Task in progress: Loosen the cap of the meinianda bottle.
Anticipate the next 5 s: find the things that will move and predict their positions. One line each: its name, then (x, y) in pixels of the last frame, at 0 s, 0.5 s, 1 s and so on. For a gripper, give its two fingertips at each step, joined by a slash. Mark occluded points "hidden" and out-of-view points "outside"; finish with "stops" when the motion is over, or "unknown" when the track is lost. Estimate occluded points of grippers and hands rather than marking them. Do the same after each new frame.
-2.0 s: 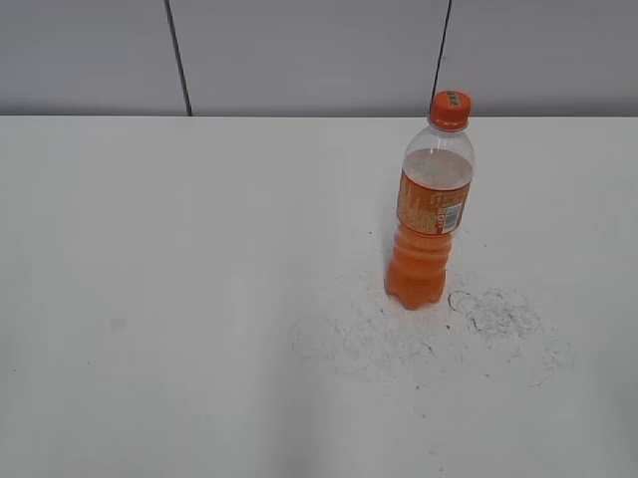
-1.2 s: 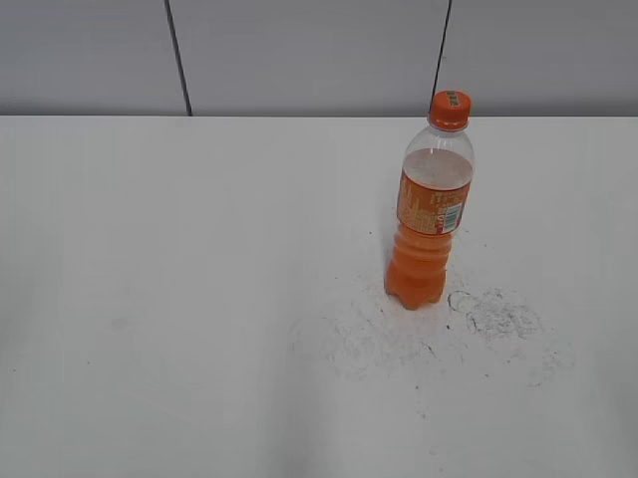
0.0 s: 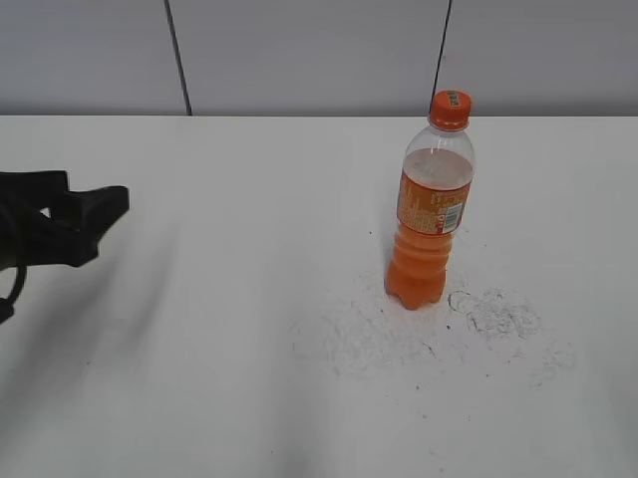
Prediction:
orange bottle cap: (450, 108) (450, 108) (450, 108) (450, 108) (457, 108) stops
robot's left gripper: (78, 177)/(129, 192) (234, 199)/(263, 227) (326, 206)/(340, 236) (398, 239)/(408, 278) (426, 251)/(438, 291) (452, 246)/(466, 288) (451, 255)/(464, 292) stops
robot's right gripper: outside outside outside outside outside outside outside outside outside (628, 130)/outside (523, 39)/(577, 58)

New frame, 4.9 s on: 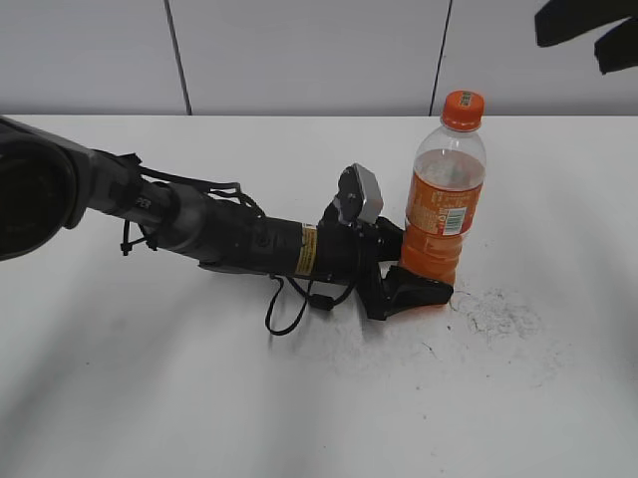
orange soda bottle: (442, 208) (444, 210) (450, 223) (451, 224) stops
orange bottle cap: (463, 108) (460, 108) (471, 121) (473, 122) (476, 124) stops
robot's left gripper: (452, 255)/(465, 292) (458, 258)/(469, 296) (463, 274)/(471, 313) stops
robot's right gripper: (536, 36)/(586, 59) (503, 56)/(560, 65) (493, 66)/(549, 74) (473, 80)/(529, 82) (457, 109)/(511, 109) (459, 115)/(486, 115) (459, 121)/(473, 108) (437, 117)/(481, 107) (458, 114)/(483, 113) (460, 118)/(472, 105) (435, 115)/(494, 108)

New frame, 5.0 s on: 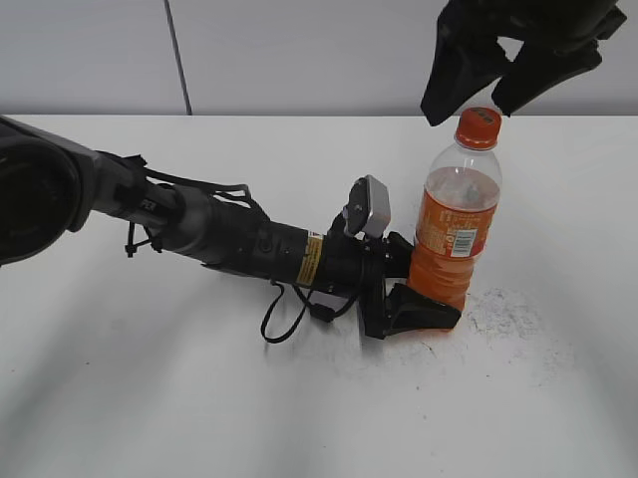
robot's right gripper: (435, 115)/(494, 108) (458, 124)/(483, 121) (465, 132)/(470, 112) (457, 121)/(500, 122) (466, 129)/(477, 113) (447, 127)/(494, 115) (465, 125)/(486, 117) (460, 138)/(487, 106) (463, 122)/(489, 120) (473, 134)/(483, 108) (463, 121)/(493, 122)

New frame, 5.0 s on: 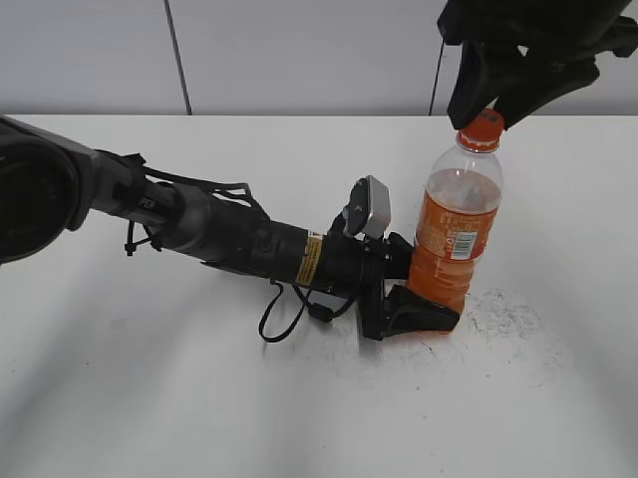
robot's right gripper: (461, 121)/(497, 122) (466, 130)/(474, 112) (451, 129)/(500, 115) (461, 126)/(480, 117) (463, 134)/(482, 110) (456, 122)/(493, 121) (464, 130)/(472, 113) (455, 132)/(494, 111) (460, 121)/(487, 121) (466, 129)/(474, 111) (464, 130)/(476, 111)

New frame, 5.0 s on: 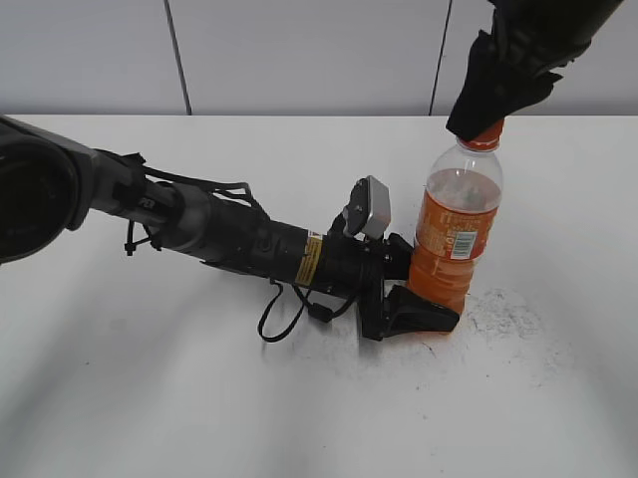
orange bottle cap: (481, 126) (482, 126) (497, 113) (583, 94) (629, 299) (587, 314) (569, 321) (565, 323) stops
robot's left gripper: (466, 284)/(471, 325) (466, 284)/(471, 325) (466, 284)/(471, 326) (465, 285)/(471, 327) (466, 285)/(471, 327) (466, 285)/(471, 327) (466, 285)/(471, 327) (466, 285)/(471, 327) (463, 287)/(468, 338) (439, 285)/(439, 334) (391, 243)/(392, 286)
robot's right gripper: (464, 130)/(476, 111) (465, 129)/(476, 112) (474, 118)/(485, 100) (552, 91)/(574, 80) (606, 285)/(633, 281) (561, 298)/(587, 300) (556, 314)/(581, 316) (553, 314)/(584, 316) (555, 301)/(590, 303) stops

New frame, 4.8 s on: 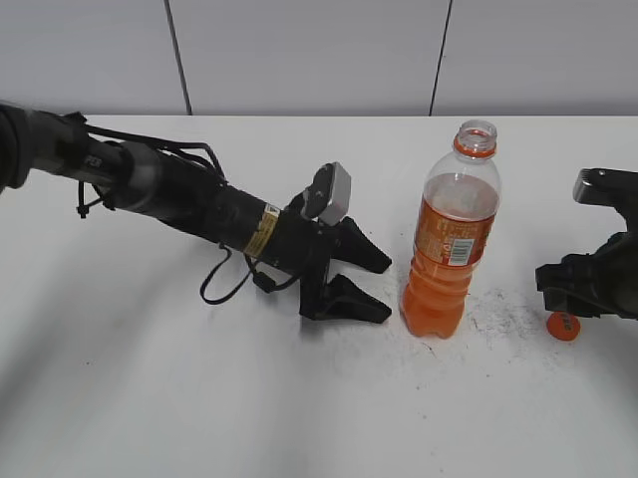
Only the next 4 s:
robot's left gripper: (409, 269)/(405, 316) (354, 192)/(370, 227) (221, 180)/(257, 202) (153, 209)/(196, 223) (60, 163)/(113, 179) outside outside stops
robot's right gripper: (555, 303)/(590, 306) (558, 292)/(594, 294) (570, 287)/(607, 290) (589, 287)/(628, 289) outside outside outside outside outside

